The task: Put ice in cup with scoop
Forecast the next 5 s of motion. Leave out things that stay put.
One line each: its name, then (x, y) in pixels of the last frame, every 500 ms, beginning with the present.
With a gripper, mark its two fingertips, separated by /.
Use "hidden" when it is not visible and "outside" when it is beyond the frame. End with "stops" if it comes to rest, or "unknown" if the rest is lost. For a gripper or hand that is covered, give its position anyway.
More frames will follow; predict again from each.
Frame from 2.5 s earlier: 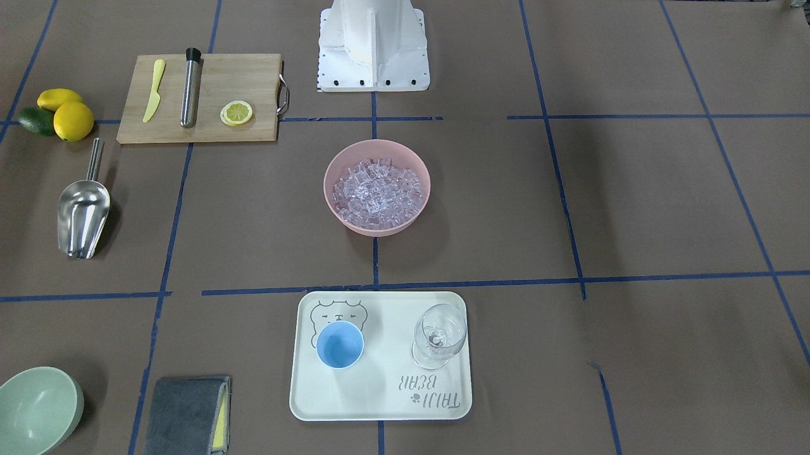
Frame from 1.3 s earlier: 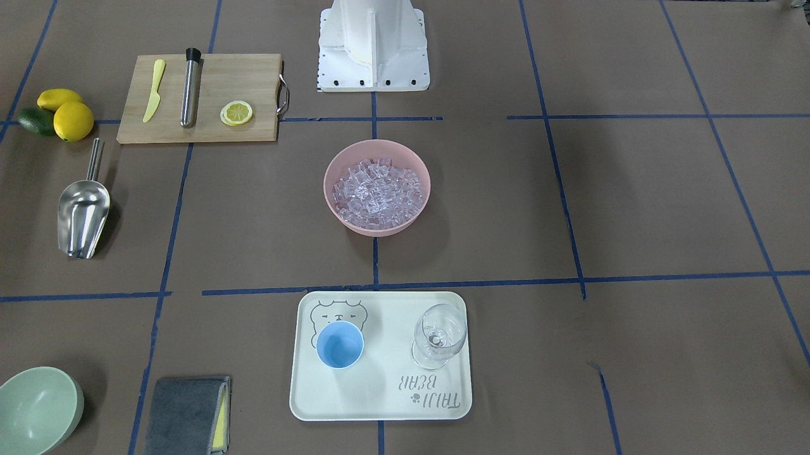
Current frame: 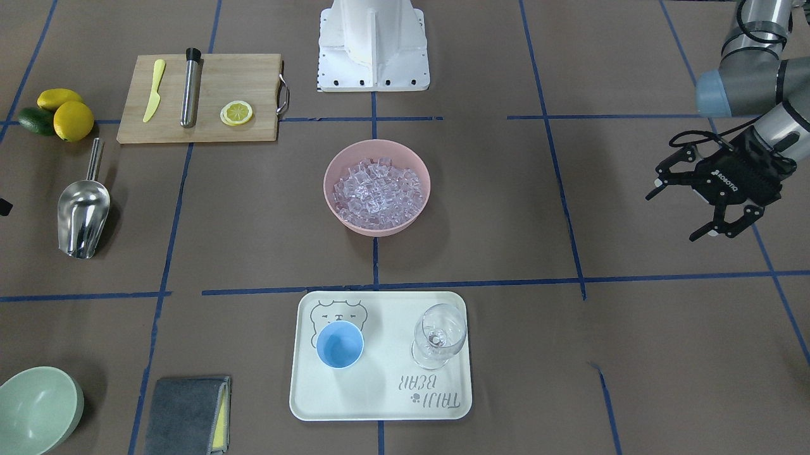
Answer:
metal scoop: (84, 209) (84, 209) (84, 209) (84, 209) (83, 209) (71, 210) (58, 212) (46, 213) (21, 216) (13, 216) (57, 210)
robot's left gripper: (690, 236)/(650, 199) (672, 237)/(636, 199) (655, 239)/(619, 201) (651, 242)/(616, 204) (651, 241)/(615, 204) (652, 240)/(616, 202) (650, 237)/(615, 199) (648, 236)/(612, 197) (645, 233)/(609, 193) (644, 232)/(608, 193) (630, 231)/(596, 191)
robot's right gripper: (2, 213)/outside (64, 189)/(19, 195) (119, 168)/(75, 170) (115, 172)/(71, 171) (120, 174)/(78, 173) (120, 176)/(89, 175) (110, 177)/(99, 177) (86, 179)/(75, 179) (31, 191)/(19, 192) (6, 198)/outside (32, 200)/(17, 208)

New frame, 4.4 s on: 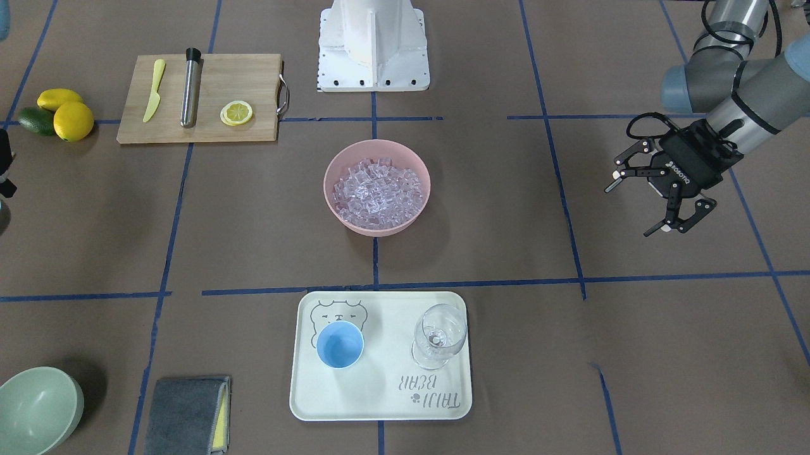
metal scoop: (1, 217) (46, 212) (91, 206) (141, 187) (191, 169) (223, 154) (236, 144) (250, 134) (270, 142) (286, 149) (291, 150)
robot's left gripper: (644, 232)/(608, 193) (639, 231)/(604, 191) (574, 231)/(547, 191) (486, 221)/(468, 181) (471, 215)/(456, 176) (452, 214)/(441, 176) (439, 212)/(432, 174) stops
robot's right gripper: (9, 197)/outside (13, 202)/outside (77, 180)/(65, 189) (134, 158)/(125, 167) (165, 146)/(157, 156) (172, 138)/(165, 147) (179, 123)/(173, 132) (203, 120)/(198, 129) (231, 122)/(228, 132) (240, 135)/(238, 145) (256, 138)/(254, 149)

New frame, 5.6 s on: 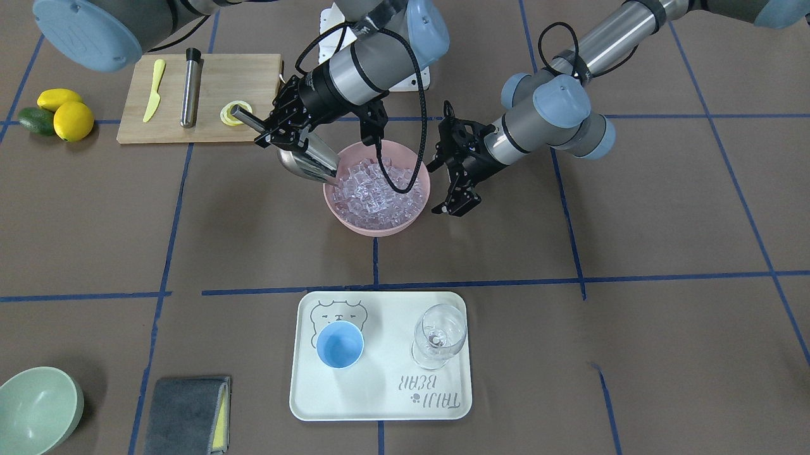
metal scoop: (297, 150) (299, 150) (304, 152) (319, 159) (333, 165) (338, 169) stops
robot's right gripper: (258, 135)/(257, 145) (261, 135)/(261, 145) (268, 140)/(268, 150) (284, 150)/(284, 159) (296, 155)/(296, 165) (295, 170)/(295, 179) (295, 173)/(295, 182) (299, 175)/(300, 184) (305, 179)/(305, 188) (302, 179)/(302, 188) (296, 181)/(295, 190)

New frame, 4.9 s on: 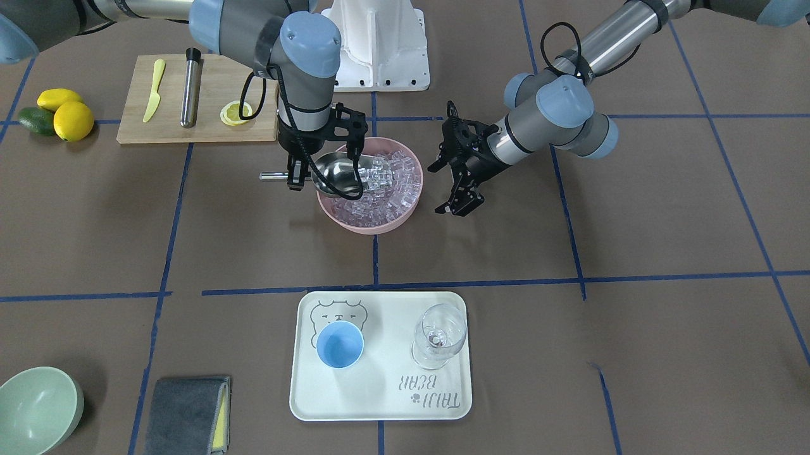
metal scoop: (337, 174) (338, 173) (327, 177) (287, 195) (254, 214) (242, 234) (256, 259) (270, 284) (282, 306) (276, 303) (271, 301)
clear ice cubes: (375, 174) (367, 174) (347, 181) (299, 202) (260, 222) (247, 241) (259, 265) (270, 289) (281, 311) (277, 310) (274, 310)
robot's left gripper: (438, 210)/(432, 172) (439, 211)/(433, 173) (445, 214)/(438, 176) (472, 221)/(460, 182) (535, 244)/(508, 204) (626, 264)/(585, 226) (700, 274)/(647, 238) (725, 282)/(668, 249) (736, 283)/(678, 251) stops
robot's right gripper: (296, 181)/(295, 190) (297, 180)/(296, 189) (294, 180)/(292, 189) (276, 186)/(271, 195) (214, 195)/(204, 204) (214, 215)/(203, 224) (248, 240)/(238, 249) (256, 250)/(246, 258) (246, 258)/(237, 266) (247, 262)/(237, 272) (235, 258)/(226, 268)

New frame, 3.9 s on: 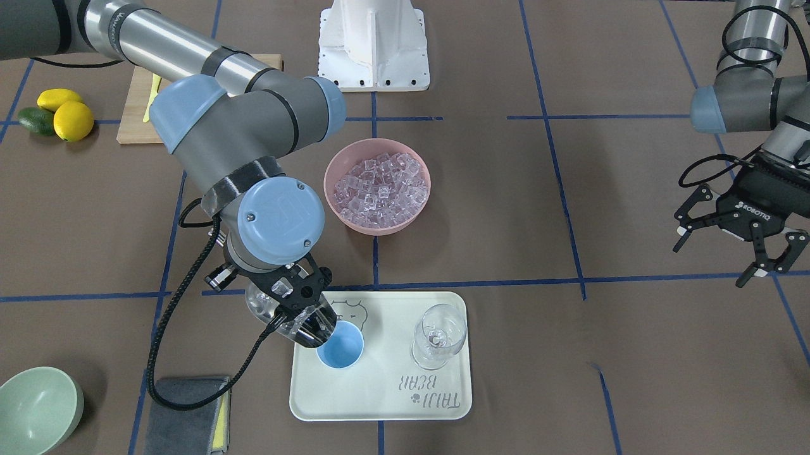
metal scoop: (282, 306) (277, 303) (272, 301) (266, 299) (264, 294) (259, 294) (254, 294) (248, 293) (234, 288) hidden hidden
clear ice cubes: (281, 311) (278, 311) (274, 310) (271, 310) (275, 307) (295, 318) (320, 333) (339, 345) stops
robot's right gripper: (246, 257)/(237, 266) (248, 262)/(238, 271) (236, 258)/(227, 268) (228, 258)/(218, 268) (223, 255)/(214, 266) (219, 255)/(210, 266) (213, 258)/(205, 269) (201, 260)/(193, 271) (180, 254)/(172, 267) (154, 249)/(144, 260) (40, 241)/(24, 250)

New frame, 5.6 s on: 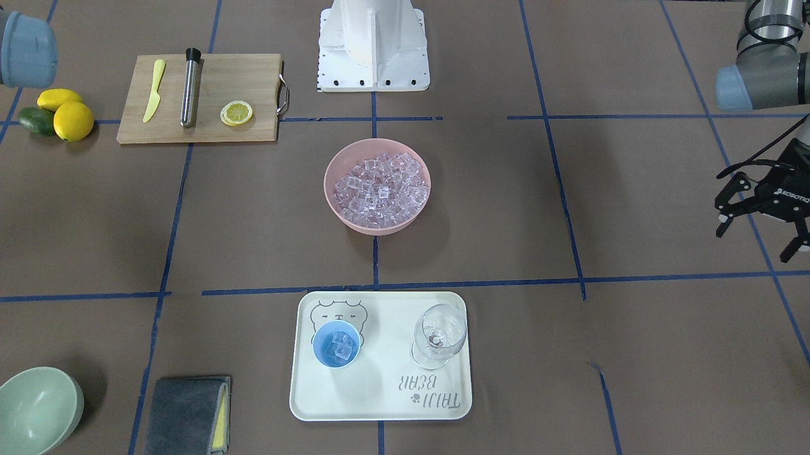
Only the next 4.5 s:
metal scoop: hidden hidden hidden (38, 214) (47, 212) (56, 210) (59, 210) stops
robot's left gripper: (780, 258)/(721, 235) outside/(771, 235) outside outside outside outside outside outside outside outside
robot's right gripper: outside outside (5, 193)/outside (49, 184)/(37, 184) (78, 175)/(66, 175) (84, 174)/(73, 173) (91, 174)/(62, 172) (79, 180)/(31, 178) outside outside

